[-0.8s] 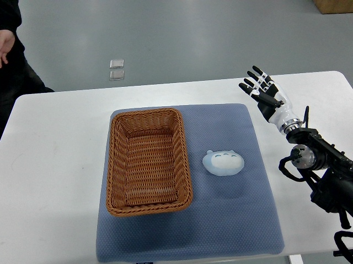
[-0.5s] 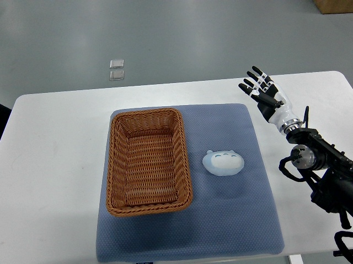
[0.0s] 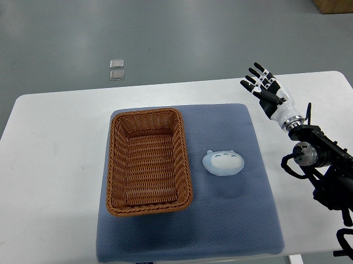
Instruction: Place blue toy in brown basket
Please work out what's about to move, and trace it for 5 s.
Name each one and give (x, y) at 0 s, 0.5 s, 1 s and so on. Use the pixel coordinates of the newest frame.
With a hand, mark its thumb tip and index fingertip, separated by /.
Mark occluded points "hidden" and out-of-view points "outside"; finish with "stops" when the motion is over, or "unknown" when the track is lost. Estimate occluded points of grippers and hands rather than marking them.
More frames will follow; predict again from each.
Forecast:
light blue plush toy: (223, 163) (223, 163) (223, 163) (223, 163) (223, 163) (223, 163) (226, 164) (223, 140) (187, 122) (154, 133) (145, 149)
white and black robot hand: (254, 93)/(242, 82) (245, 101)/(234, 79) (235, 108)/(227, 75) (231, 124)/(221, 89) (230, 145)/(214, 115) (230, 166)/(207, 140) (228, 174)/(208, 157) (223, 146)/(209, 134) (186, 126)/(173, 114) (154, 138)/(139, 125) (168, 123)/(151, 95)

